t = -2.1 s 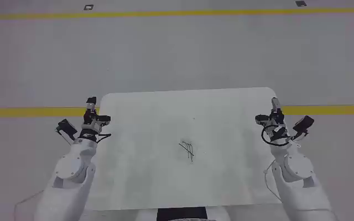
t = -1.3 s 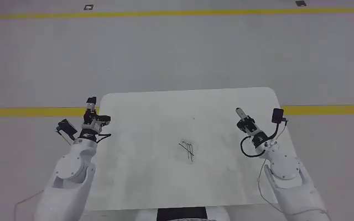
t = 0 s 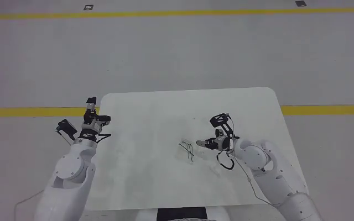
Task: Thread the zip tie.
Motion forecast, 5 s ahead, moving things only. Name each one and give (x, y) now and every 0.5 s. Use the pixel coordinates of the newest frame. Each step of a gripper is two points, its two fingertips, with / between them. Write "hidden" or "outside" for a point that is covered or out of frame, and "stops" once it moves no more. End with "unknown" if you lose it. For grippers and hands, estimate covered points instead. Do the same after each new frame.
robot's right gripper: (196, 143)/(217, 134) (186, 145)/(207, 131) (177, 155)/(198, 138) (171, 162)/(190, 142) (170, 161)/(190, 142) (170, 158)/(191, 140) (176, 156)/(190, 144) (181, 151)/(186, 147) (181, 149)/(185, 147) stops

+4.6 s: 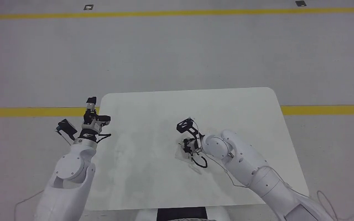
black zip tie: (186, 149) (185, 145) (185, 141) (185, 138) (179, 131) (163, 113) (152, 101) (150, 97) (148, 92) stops
robot's left gripper: (105, 118)/(93, 98) (105, 118)/(93, 98) (105, 118)/(93, 98) (105, 118)/(93, 98) (105, 118)/(93, 98) (105, 118)/(93, 98) (105, 118)/(93, 98) (101, 112)/(104, 100) (100, 107)/(116, 105) (111, 102)/(139, 121) (114, 100)/(142, 122)
robot's right gripper: (181, 147)/(185, 145) (182, 146)/(183, 146) (183, 143)/(184, 143) (181, 130)/(181, 130) (179, 127)/(179, 127) (157, 102)/(158, 102) (150, 96)/(151, 96) (147, 91)/(147, 91) (146, 86)/(147, 86) stops

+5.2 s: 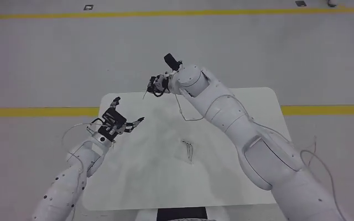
black zip tie: (147, 90) (146, 93) (146, 96) (145, 96) (145, 96) (145, 96) (144, 97) (144, 98) (143, 99) stops
robot's left gripper: (116, 96)/(143, 119) (115, 93)/(143, 115) (120, 91)/(146, 114) (121, 91)/(146, 112) (121, 90)/(146, 112) (128, 90)/(145, 105) (134, 92)/(144, 102) (138, 95)/(142, 100) (138, 96)/(142, 101) (137, 97)/(141, 101) (138, 99)/(139, 100)
robot's right gripper: (148, 86)/(148, 86) (147, 88)/(147, 89) (146, 92)/(146, 93) (145, 93)/(145, 93) (145, 93)/(145, 93) (146, 91)/(146, 91) (146, 92)/(146, 92) (145, 92)/(145, 92) (143, 93)/(143, 93) stops

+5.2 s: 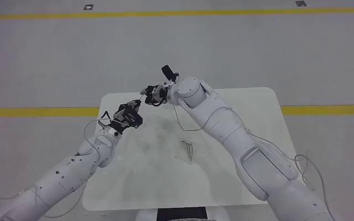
black zip tie: (139, 99) (138, 99) (137, 98) (131, 99) (126, 99) (119, 102) (109, 107) (108, 111) (115, 111) (121, 112) (123, 113)
robot's left gripper: (138, 99)/(138, 100) (136, 98)/(136, 98) (135, 99)/(135, 99) (128, 98)/(128, 98) (130, 103)/(130, 103) (115, 108)/(115, 107) (106, 108)/(106, 108) (104, 114)/(104, 113) (113, 114)/(113, 114) (118, 116)/(118, 116) (120, 116)/(120, 116)
robot's right gripper: (141, 92)/(146, 98) (147, 77)/(164, 98) (152, 77)/(168, 98) (152, 77)/(168, 98) (152, 77)/(168, 98) (152, 77)/(168, 98) (149, 81)/(162, 100) (142, 89)/(153, 105) (135, 88)/(143, 107) (132, 92)/(140, 111) (130, 99)/(136, 114)

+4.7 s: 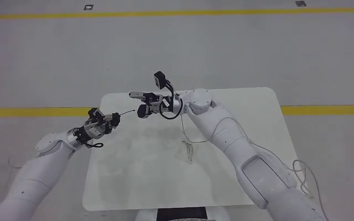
black zip tie: (123, 113) (123, 113) (124, 113) (124, 114) (123, 115) (120, 118) (119, 119) (119, 120) (118, 122) (118, 123) (114, 123)
robot's left gripper: (120, 116)/(120, 116) (120, 116)/(120, 116) (120, 116)/(120, 116) (120, 116)/(120, 116) (124, 118)/(119, 112) (129, 128)/(108, 104) (130, 128)/(111, 105) (127, 119)/(123, 114) (127, 119)/(124, 116) (126, 119)/(126, 119) (123, 120)/(123, 120)
robot's right gripper: (130, 93)/(139, 113) (130, 105)/(132, 110) (130, 108)/(132, 112) (132, 110)/(132, 110) (132, 110)/(132, 111) (129, 112)/(129, 113) (129, 114)/(129, 114) (129, 115)/(129, 116) (126, 118)/(127, 118) (126, 118)/(126, 119) (128, 111)/(132, 119)

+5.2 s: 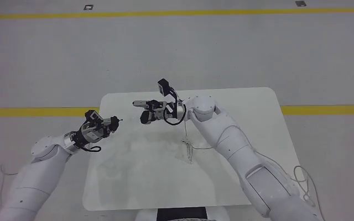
black zip tie: (111, 123) (102, 116) (92, 109) stops
robot's left gripper: (118, 120)/(118, 120) (113, 118)/(113, 118) (98, 105)/(98, 105) stops
robot's right gripper: (134, 102)/(141, 118) (138, 98)/(148, 117) (156, 117)/(181, 121) (164, 122)/(190, 123) (164, 133)/(190, 135) (165, 133)/(191, 133) (165, 135)/(192, 134) (163, 135)/(190, 134) (163, 138)/(190, 135) (167, 146)/(193, 144) (170, 150)/(195, 148)

